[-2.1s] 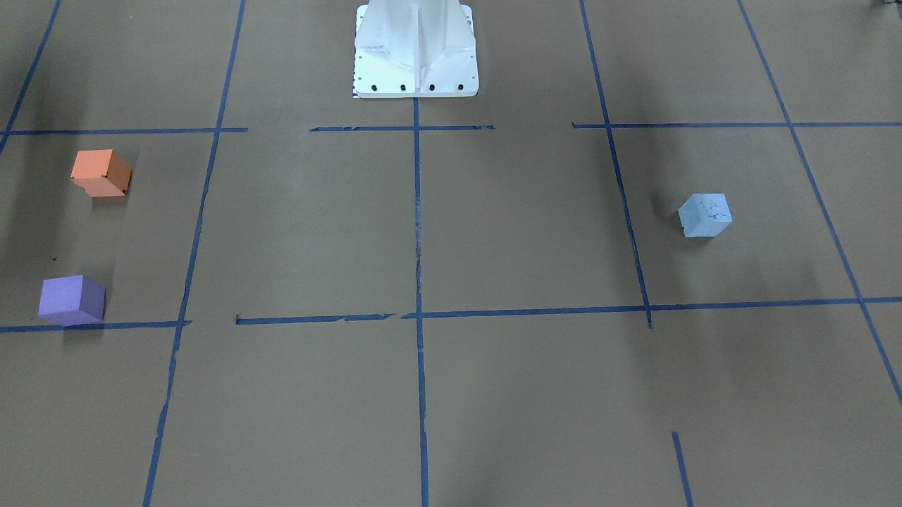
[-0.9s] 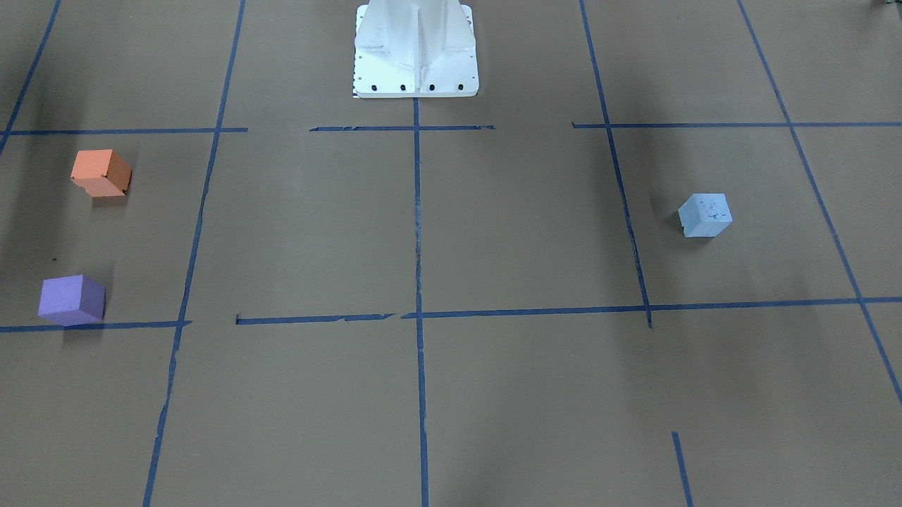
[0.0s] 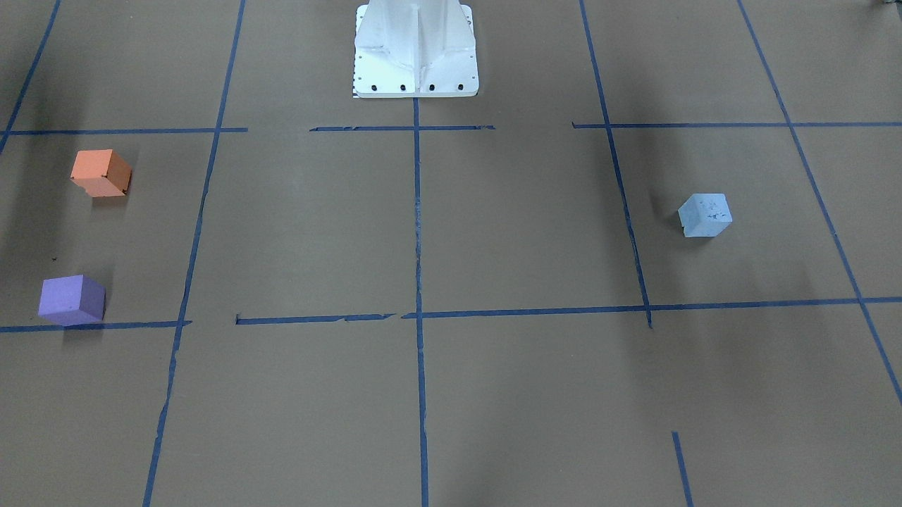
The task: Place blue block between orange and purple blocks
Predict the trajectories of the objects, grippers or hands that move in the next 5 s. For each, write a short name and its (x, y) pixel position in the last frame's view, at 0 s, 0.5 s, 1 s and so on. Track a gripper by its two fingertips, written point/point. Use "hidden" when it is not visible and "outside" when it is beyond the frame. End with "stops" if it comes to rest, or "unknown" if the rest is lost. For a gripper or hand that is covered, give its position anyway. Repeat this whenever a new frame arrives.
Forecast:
light blue block: (705, 215) (705, 215) (705, 215) (705, 215) (705, 215) (692, 219) (671, 224) (538, 219) hidden hidden hidden
robot's left gripper: outside outside/(878, 160) (816, 188)/(770, 183) (735, 195)/(691, 193) (722, 203)/(678, 202) (716, 220)/(674, 220) (679, 231)/(651, 230) (553, 226)/(522, 223) (464, 229)/(434, 225) (433, 243)/(403, 240) (432, 240)/(401, 239)

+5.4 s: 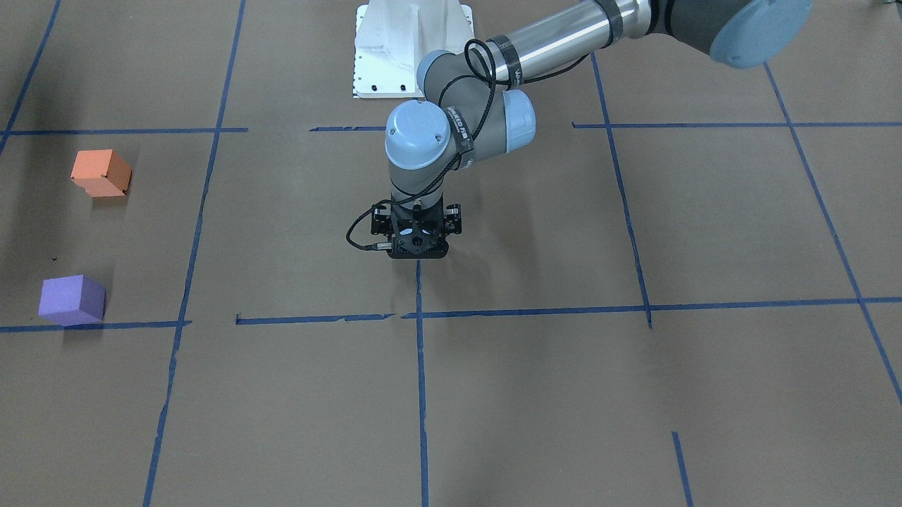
light blue block: hidden hidden (416, 234) (416, 234) (416, 234) (416, 234) (416, 234) (416, 234) (384, 242) (336, 246) (239, 228)
robot's left gripper: (440, 238)/(393, 237) (453, 229)/(402, 226) (550, 189)/(500, 183) (612, 167)/(562, 162) (631, 169)/(581, 165) stops
robot's right gripper: outside outside (115, 187)/(62, 199) (333, 197)/(281, 204) (432, 218)/(379, 221) (448, 234)/(397, 234) (438, 232)/(389, 232) (435, 234)/(390, 234) (430, 244)/(400, 245) (349, 245)/(317, 246) (229, 226)/(195, 223)

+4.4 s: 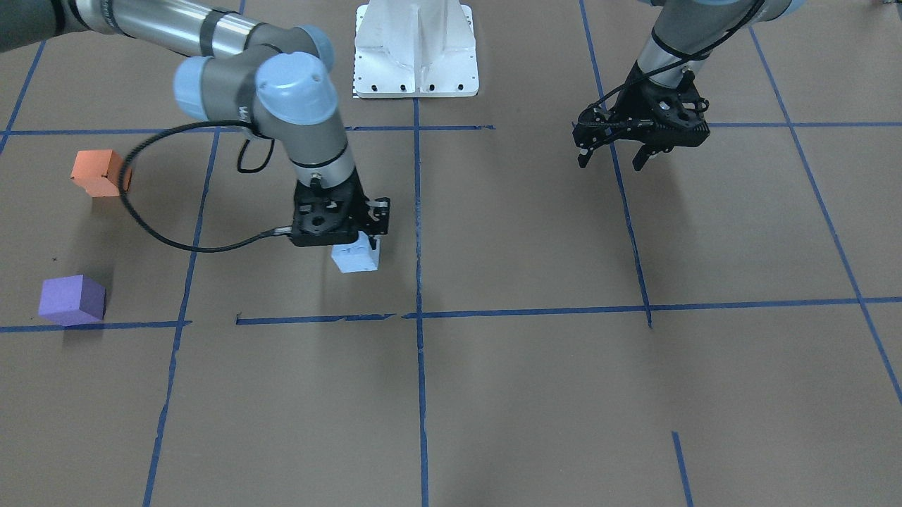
light blue block: (355, 249) (258, 232) (161, 215) (81, 202) (83, 213) (85, 223) (87, 234) stops
robot's left gripper: (633, 168)/(583, 164) (633, 167)/(582, 164) (632, 166)/(582, 163) (632, 165)/(582, 162) (632, 165)/(582, 162) (632, 165)/(582, 162) (631, 165)/(581, 162) (631, 164)/(581, 161) (631, 164)/(581, 160) (633, 164)/(583, 161) (655, 169)/(603, 164)
robot's right gripper: (376, 248)/(344, 249) (252, 228)/(218, 225) (154, 214)/(119, 210) (98, 198)/(62, 197) (96, 213)/(61, 212) (109, 230)/(74, 230) (107, 232)/(73, 231) (108, 234)/(74, 233) (114, 234)/(68, 232) (117, 228)/(60, 225) (55, 205)/outside

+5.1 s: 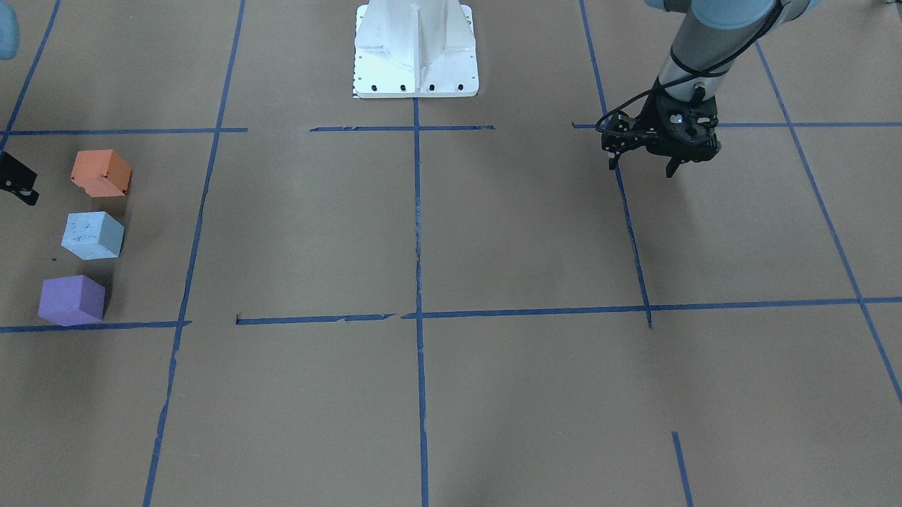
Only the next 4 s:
robot's left gripper: (665, 174)/(613, 167) (768, 221)/(714, 204) outside/(866, 215) outside outside outside outside outside outside
robot's right gripper: (36, 199)/outside outside outside outside outside stops

